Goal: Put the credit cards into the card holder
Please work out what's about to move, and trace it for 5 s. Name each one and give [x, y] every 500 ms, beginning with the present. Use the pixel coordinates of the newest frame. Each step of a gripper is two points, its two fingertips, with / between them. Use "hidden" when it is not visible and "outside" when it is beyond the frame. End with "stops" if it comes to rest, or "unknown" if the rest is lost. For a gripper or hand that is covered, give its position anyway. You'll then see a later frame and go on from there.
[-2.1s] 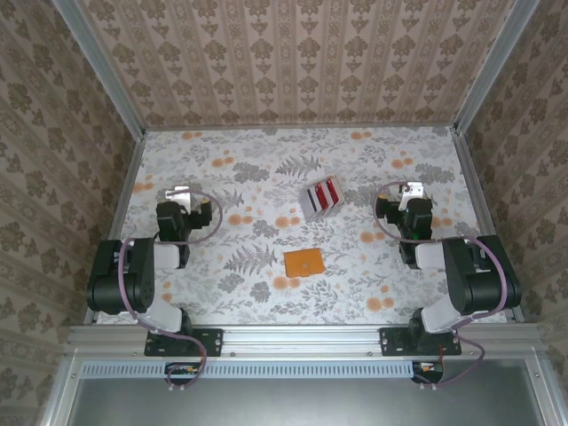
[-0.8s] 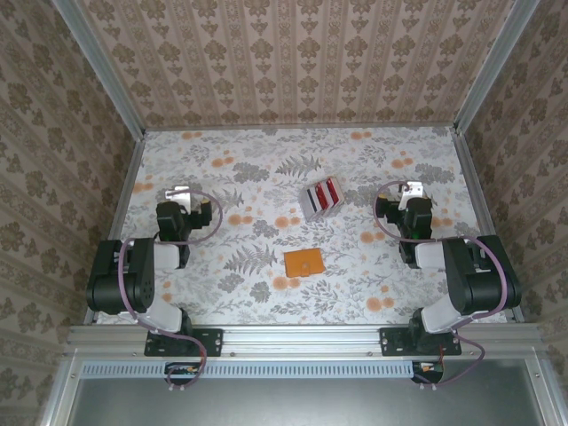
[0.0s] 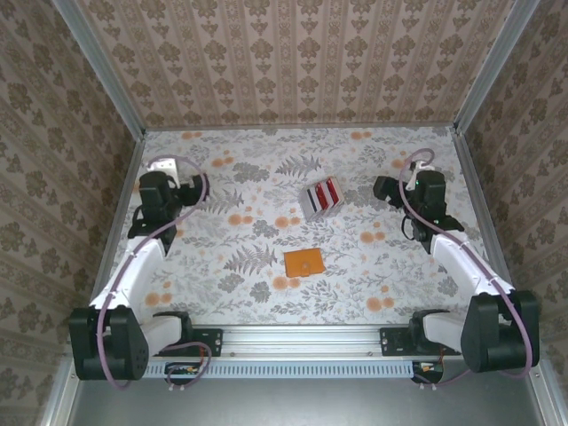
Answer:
orange card holder: [304, 263] [304, 263] [304, 263] [304, 263] [304, 265] [303, 266] [299, 259] [298, 251] [306, 243] [313, 236] [315, 219]
robot's left gripper: [168, 181]/[200, 176] [236, 205]/[263, 210] [248, 201]/[275, 207] [249, 204]/[276, 208] [245, 204]/[272, 208] [244, 204]/[272, 208] [240, 205]/[268, 209] [238, 203]/[266, 207] [254, 215]/[277, 215] [281, 221]/[300, 220] [278, 212]/[288, 203]
robot's right gripper: [380, 180]/[406, 188] [317, 261]/[335, 256] [299, 273]/[315, 266] [303, 263]/[314, 259] [302, 268]/[314, 263] [300, 269]/[312, 264] [305, 269]/[305, 269] [301, 233]/[301, 233] [320, 231]/[320, 231] [331, 225]/[332, 225] [316, 189]/[316, 189]

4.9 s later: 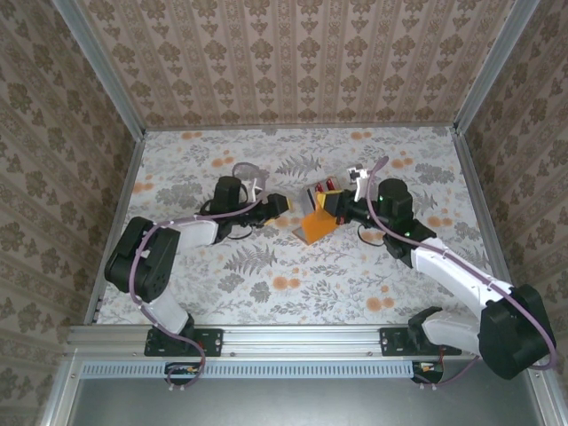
orange card holder: [317, 224] [308, 206] [306, 204] [305, 206] [288, 221] [268, 239] [257, 255] [253, 254] [247, 263] stops
robot's left gripper: [279, 215]/[291, 206] [288, 207]/[291, 199] [293, 207]/[294, 198] [293, 201]/[293, 198] [272, 197]/[272, 197] [256, 219]/[256, 219] [246, 230]/[246, 230] [236, 236]/[236, 236] [221, 253]/[222, 253] [220, 253]/[220, 253] [217, 248]/[218, 248]
robot's right gripper: [320, 196]/[320, 196] [309, 177]/[309, 177] [307, 175]/[307, 175] [304, 175]/[304, 175] [304, 190]/[304, 190] [291, 232]/[293, 232] [286, 230]/[294, 230] [265, 238]/[273, 238] [252, 251]/[259, 251] [265, 247]/[276, 247] [267, 252]/[281, 255]

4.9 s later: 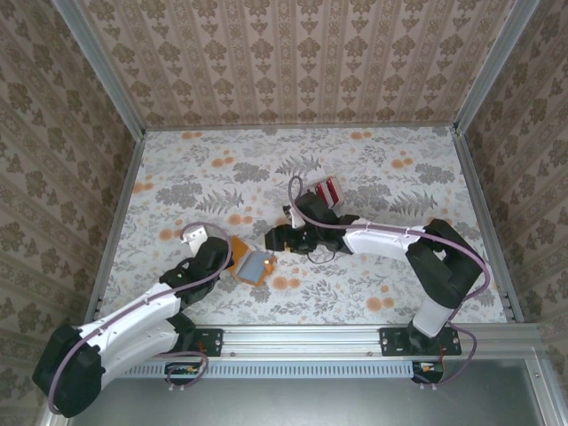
orange card holder: [249, 262] [249, 261] [262, 253] [274, 245] [281, 240] stops
robot's left gripper: [217, 248]/[217, 247] [218, 248]/[218, 248] [218, 249]/[225, 246] [228, 246]/[243, 239] [248, 232]/[260, 226] [267, 232]/[267, 232] [259, 231]/[260, 231] [260, 234]/[261, 234] stops
robot's right gripper: [266, 245]/[280, 247] [266, 262]/[281, 267] [266, 251]/[269, 252] [291, 229]/[293, 229] [293, 233]/[294, 233] [290, 232]/[294, 232] [300, 222]/[309, 224] [284, 247]/[294, 247] [286, 243]/[296, 242] [286, 238]/[297, 237] [281, 241]/[292, 239]

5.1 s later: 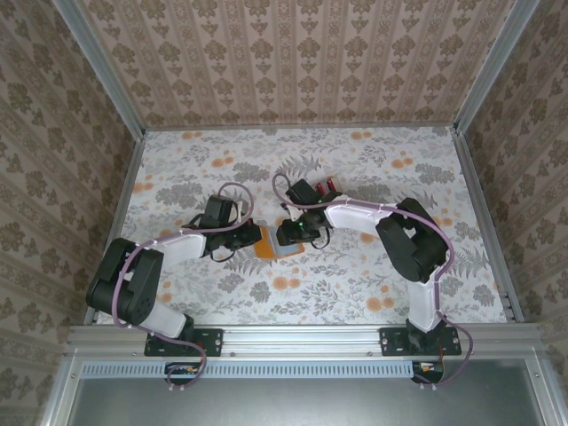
robot's left gripper: [260, 236]/[261, 236] [261, 239]/[261, 239] [262, 239]/[262, 239] [262, 239]/[262, 239] [262, 239]/[262, 239] [262, 239]/[263, 239] [265, 238]/[265, 238] [265, 238]/[265, 238] [257, 238]/[263, 235] [238, 236]/[247, 231] [236, 236]/[245, 231]
robot's right gripper: [282, 242]/[293, 240] [270, 243]/[281, 243] [260, 242]/[270, 243] [275, 236]/[286, 235] [285, 243]/[297, 241] [286, 245]/[298, 243] [276, 244]/[288, 242] [268, 241]/[280, 240] [269, 241]/[279, 240] [271, 244]/[281, 243] [251, 240]/[261, 239]

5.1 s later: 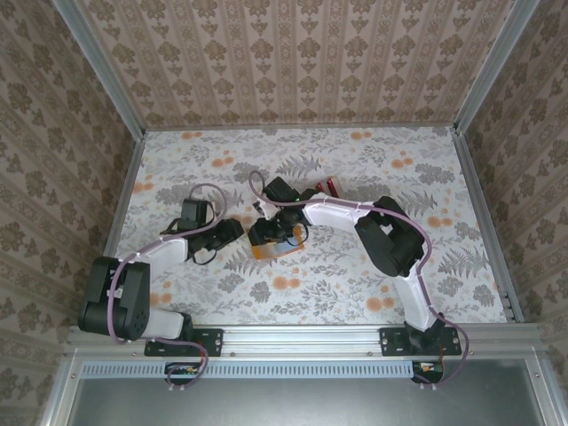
robot's left gripper: [233, 236]/[241, 231] [224, 236]/[232, 230] [224, 225]/[233, 220] [225, 217]/[234, 212] [271, 194]/[279, 191] [296, 196]/[304, 192] [303, 206]/[310, 202] stops
robot's right gripper: [252, 244]/[262, 243] [250, 243]/[261, 242] [248, 237]/[259, 236] [255, 220]/[266, 219] [306, 194]/[319, 194] [339, 187]/[354, 189] [325, 187]/[340, 189] [321, 190]/[335, 191] [321, 190]/[336, 191] [322, 188]/[336, 189] [330, 188]/[336, 188]

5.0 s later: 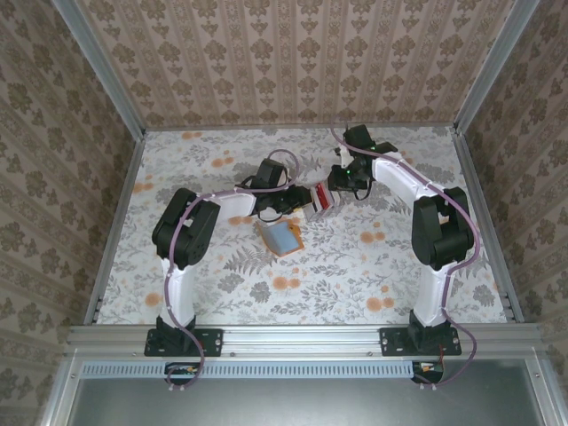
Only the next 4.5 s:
black credit card: [333, 190] [336, 186] [339, 181] [331, 187] [302, 212] [279, 234] [275, 241] [275, 240] [277, 236] [279, 233]
robot's left gripper: [305, 205]/[312, 201] [305, 205]/[312, 201] [305, 204]/[312, 201] [302, 200]/[310, 197] [277, 215]/[284, 213] [255, 235]/[260, 233] [246, 250]/[248, 249] [248, 247]/[249, 246] stops
robot's right gripper: [330, 188]/[336, 188] [335, 186]/[337, 186] [341, 179]/[341, 179] [342, 179]/[343, 179] [300, 209]/[300, 209] [277, 236]/[278, 236] [275, 239]/[276, 239] [282, 232]/[282, 232] stops

